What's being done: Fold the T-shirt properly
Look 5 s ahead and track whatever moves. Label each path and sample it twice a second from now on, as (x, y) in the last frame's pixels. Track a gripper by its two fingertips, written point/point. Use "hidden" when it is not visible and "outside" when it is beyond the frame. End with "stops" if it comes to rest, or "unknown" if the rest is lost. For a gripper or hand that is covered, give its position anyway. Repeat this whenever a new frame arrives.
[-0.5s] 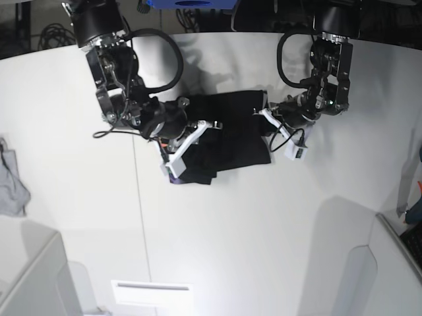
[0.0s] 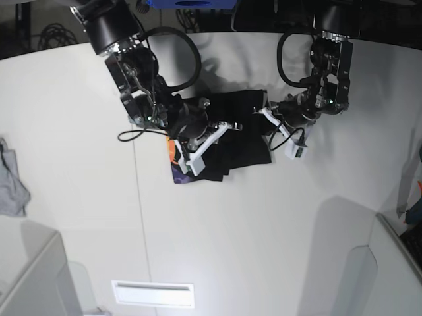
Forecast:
black T-shirt with orange and purple print: (221, 136) (222, 136) (224, 136) (225, 136) (224, 135) (223, 135) (224, 131) (227, 124) (230, 116) stops
robot's left gripper: (260, 130)/(260, 129) (277, 124)/(277, 124) (360, 104)/(360, 104) (369, 94)/(369, 94) (342, 118)/(313, 109) (290, 130)/(263, 131) (255, 137)/(231, 142) (243, 138)/(239, 138) (250, 142)/(248, 136) (233, 144)/(234, 138) (233, 144)/(234, 138)
robot's right gripper: (231, 141)/(228, 140) (237, 139)/(229, 138) (273, 133)/(255, 134) (258, 145)/(244, 149) (199, 155)/(199, 155) (194, 145)/(194, 145) (187, 141)/(187, 141) (155, 143)/(155, 143) (118, 140)/(117, 140) stops

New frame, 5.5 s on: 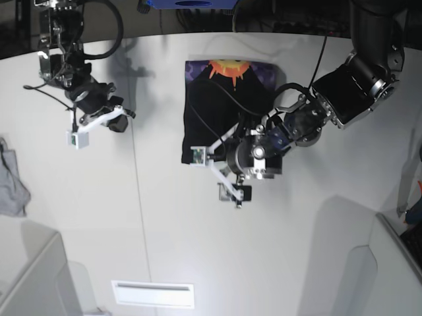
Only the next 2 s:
robot's left gripper: (225, 190)/(225, 154) (312, 181)/(312, 181) (343, 40)/(343, 40) outside outside
robot's right gripper: (120, 134)/(120, 133) (107, 92)/(107, 92) (101, 7)/(101, 7) outside outside

